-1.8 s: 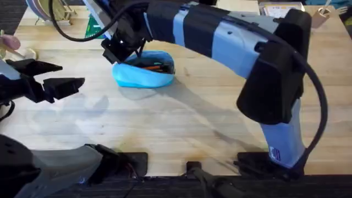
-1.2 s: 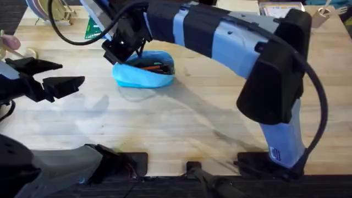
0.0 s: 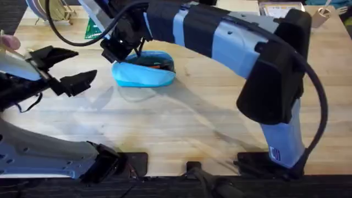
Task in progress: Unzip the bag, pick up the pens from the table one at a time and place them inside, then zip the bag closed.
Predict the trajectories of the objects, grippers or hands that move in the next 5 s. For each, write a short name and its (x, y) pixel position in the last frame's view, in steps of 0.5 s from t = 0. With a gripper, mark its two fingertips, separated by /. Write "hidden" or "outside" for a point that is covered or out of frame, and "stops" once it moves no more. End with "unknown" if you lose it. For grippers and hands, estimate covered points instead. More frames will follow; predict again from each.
robot's left gripper: (76, 53)/(93, 68) (96, 52)/(110, 69) (109, 54)/(121, 72) (114, 55)/(124, 72) (114, 56)/(124, 72) (119, 63)/(120, 64) stops
robot's right gripper: (113, 55)/(113, 54) (113, 54)/(113, 54) (113, 54)/(113, 54) (113, 54)/(113, 54) (113, 54)/(113, 54) (113, 54)/(113, 54) (113, 54)/(113, 54) (117, 56)/(117, 56) (130, 48)/(130, 48) (140, 49)/(140, 49) (152, 49)/(152, 49)

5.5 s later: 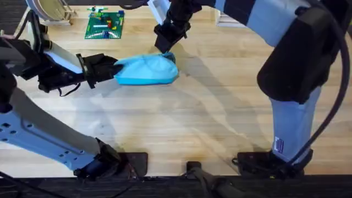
robot's left gripper: (120, 63)/(120, 63) (121, 63)/(121, 63) (123, 63)/(123, 63) (121, 63)/(121, 63) (121, 63)/(121, 63) (121, 63)/(121, 63) (121, 63)/(121, 63) (121, 63)/(121, 63) (121, 63)/(121, 63) (121, 63)/(121, 63) (115, 55)/(125, 71)
robot's right gripper: (166, 50)/(166, 50) (176, 48)/(176, 47) (186, 46)/(186, 46) (207, 35)/(207, 35) (207, 34)/(207, 34) (207, 34)/(207, 34) (212, 11)/(212, 11) (225, 7)/(225, 7) (226, 39)/(226, 39) (207, 57)/(237, 45) (205, 59)/(235, 45)

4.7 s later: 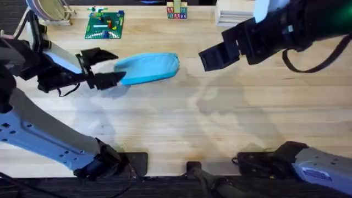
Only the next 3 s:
robot's left gripper: (116, 57)/(124, 70) (115, 55)/(125, 71) (117, 59)/(125, 75) (109, 52)/(121, 74) (96, 55)/(118, 74) (80, 55)/(113, 69) (100, 52)/(130, 61)

